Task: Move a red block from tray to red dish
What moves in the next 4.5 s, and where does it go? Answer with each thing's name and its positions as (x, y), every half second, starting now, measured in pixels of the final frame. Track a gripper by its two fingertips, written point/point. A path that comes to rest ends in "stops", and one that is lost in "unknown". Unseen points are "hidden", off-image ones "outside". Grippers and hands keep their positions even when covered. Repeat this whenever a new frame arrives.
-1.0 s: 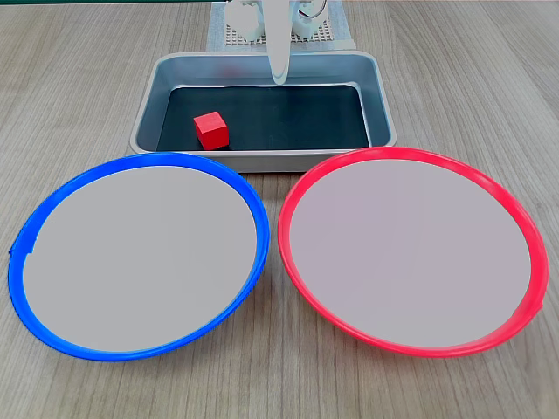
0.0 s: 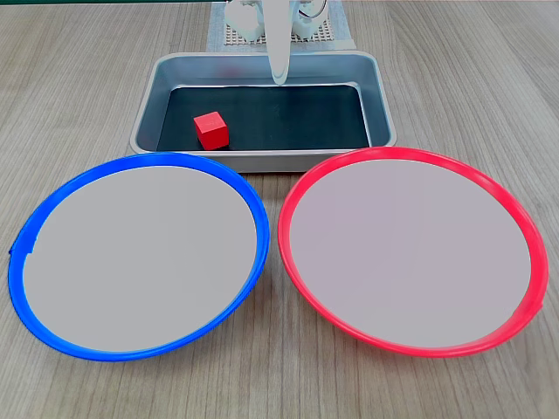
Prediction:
red block: (211, 131) (211, 131) (211, 131) (211, 131) (258, 143) (336, 162) (405, 196) (432, 272) stops
white robot gripper: (279, 78)/(279, 84) (260, 74)/(262, 79) (226, 97)/(249, 100) (191, 119)/(235, 120) (228, 140)/(278, 141) (312, 159)/(360, 163) (381, 181)/(427, 185) (366, 180)/(411, 183) (292, 78)/(293, 83) (279, 78)/(279, 84)

